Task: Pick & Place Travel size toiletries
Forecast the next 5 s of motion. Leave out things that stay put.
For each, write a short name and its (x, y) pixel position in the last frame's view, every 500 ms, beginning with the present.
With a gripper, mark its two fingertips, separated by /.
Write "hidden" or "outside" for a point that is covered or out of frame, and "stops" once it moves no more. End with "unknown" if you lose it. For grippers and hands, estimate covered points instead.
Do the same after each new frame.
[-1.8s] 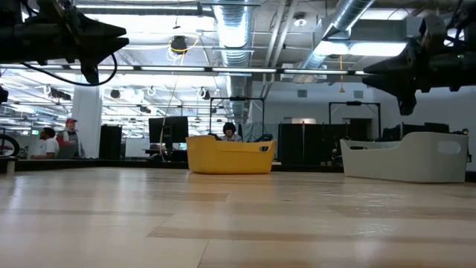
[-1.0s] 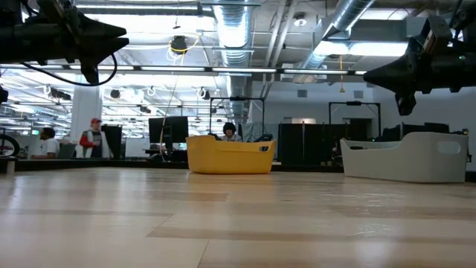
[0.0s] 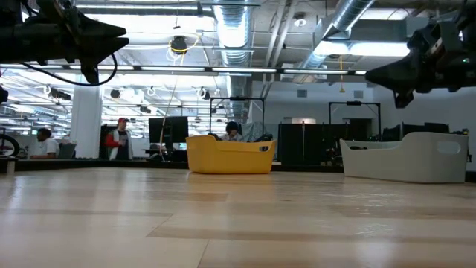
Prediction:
robot's right gripper: (365, 77)/(365, 77) (372, 70)/(372, 70) (376, 85)/(376, 85) (380, 91)/(380, 91) stops

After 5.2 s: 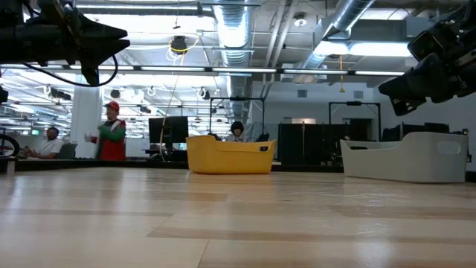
robot's left gripper: (130, 43)/(128, 35) (130, 43)/(128, 36) (130, 43)/(128, 35) (130, 43)/(128, 35) (130, 43)/(128, 36) (130, 43)/(128, 35) (130, 43)/(128, 35) (130, 43)/(128, 35) (126, 32)/(121, 23) outside outside

